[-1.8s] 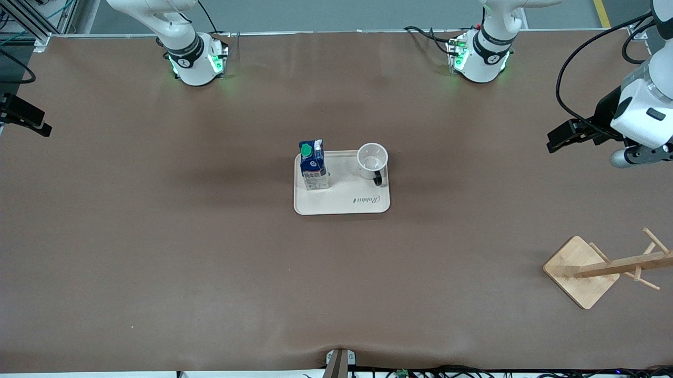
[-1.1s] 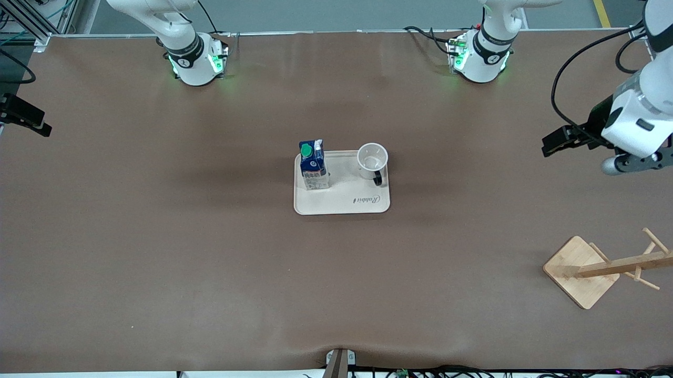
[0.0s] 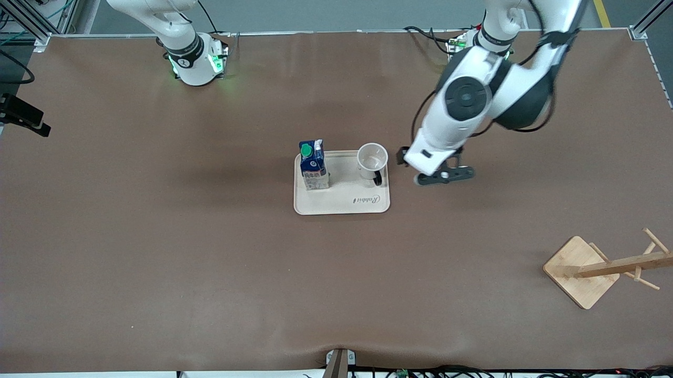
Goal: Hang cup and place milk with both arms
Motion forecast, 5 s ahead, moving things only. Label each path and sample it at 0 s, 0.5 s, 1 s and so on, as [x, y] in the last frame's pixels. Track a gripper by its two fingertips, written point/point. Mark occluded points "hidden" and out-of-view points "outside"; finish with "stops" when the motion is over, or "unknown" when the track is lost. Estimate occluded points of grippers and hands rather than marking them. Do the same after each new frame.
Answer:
white smiley mug: [372, 163] [372, 163] [372, 163] [369, 167] [379, 180] [407, 195] [468, 210] [518, 210] [555, 209] [592, 208] [624, 207]
robot's left gripper: [410, 163]/[442, 159] [376, 158]/[404, 152] [377, 155]/[396, 150] [377, 164]/[380, 163] [382, 172]/[383, 172] [418, 193]/[420, 193] [485, 206]/[487, 206] [539, 210]/[541, 210] [605, 204]/[607, 205] [636, 211]/[638, 212] [647, 213]/[649, 214]
robot's right gripper: outside/[47, 132] outside/[42, 132] outside/[42, 132] outside/[42, 133] [15, 142]/[61, 144] [77, 159]/[117, 156] [176, 160]/[212, 153] [264, 164]/[298, 161] [286, 162]/[317, 160] [291, 159]/[322, 156] [289, 157]/[321, 154]

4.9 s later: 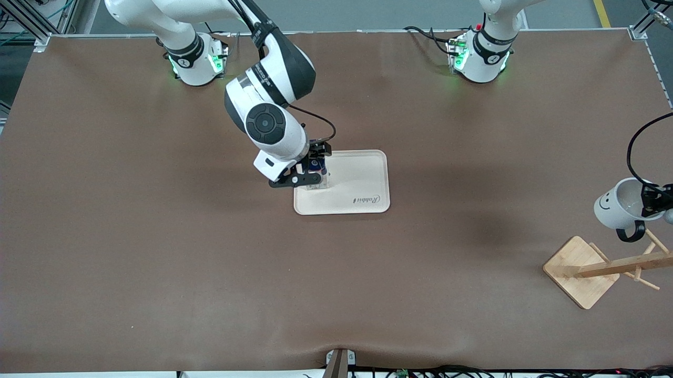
white smiley mug: [623, 207] [633, 210] [638, 213] [634, 230] [627, 250] stops
blue and white milk carton: [313, 165] [313, 165] [313, 165] [313, 165] [310, 165] [273, 170] [200, 181] [150, 192] [137, 194] stops
robot's left gripper: [644, 213]/[646, 214] [656, 214]/[658, 215] [664, 221]/[666, 222] [654, 220]/[670, 226] [641, 214]/outside [604, 197]/[646, 203] [575, 196]/[615, 195] [552, 182]/[592, 177] [547, 175]/[588, 171] [538, 171]/[579, 168] [565, 164]/[607, 157]
robot's right gripper: [290, 159]/[321, 155] [288, 152]/[320, 147] [296, 150]/[326, 144] [295, 159]/[325, 154] [299, 161]/[316, 158] [271, 156]/[290, 155] [178, 174]/[198, 177] [113, 187]/[131, 189] [112, 190]/[128, 190] [117, 187]/[133, 187] [116, 186]/[132, 186]

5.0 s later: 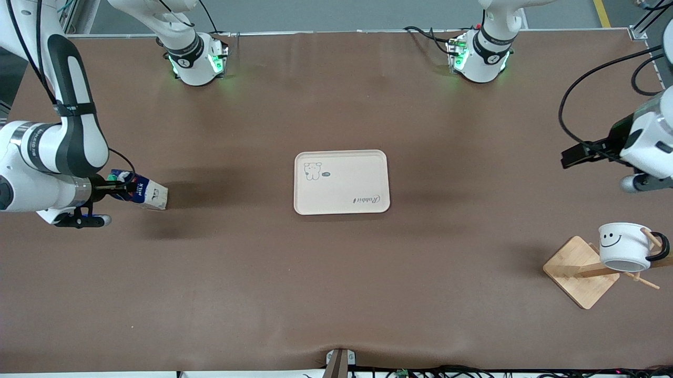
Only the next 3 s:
robot's left gripper: [563, 165]/[604, 158] [567, 147]/[609, 141] [558, 142]/[600, 137] [553, 131]/[598, 129] [565, 127]/[611, 127] [567, 131]/[613, 131] [583, 123]/[630, 121]
robot's right gripper: [116, 186]/[132, 186] [109, 186]/[136, 186] [108, 186]/[137, 186] [108, 186]/[138, 186] [102, 191]/[132, 191] [47, 205]/[85, 204] [8, 141]/[51, 139]

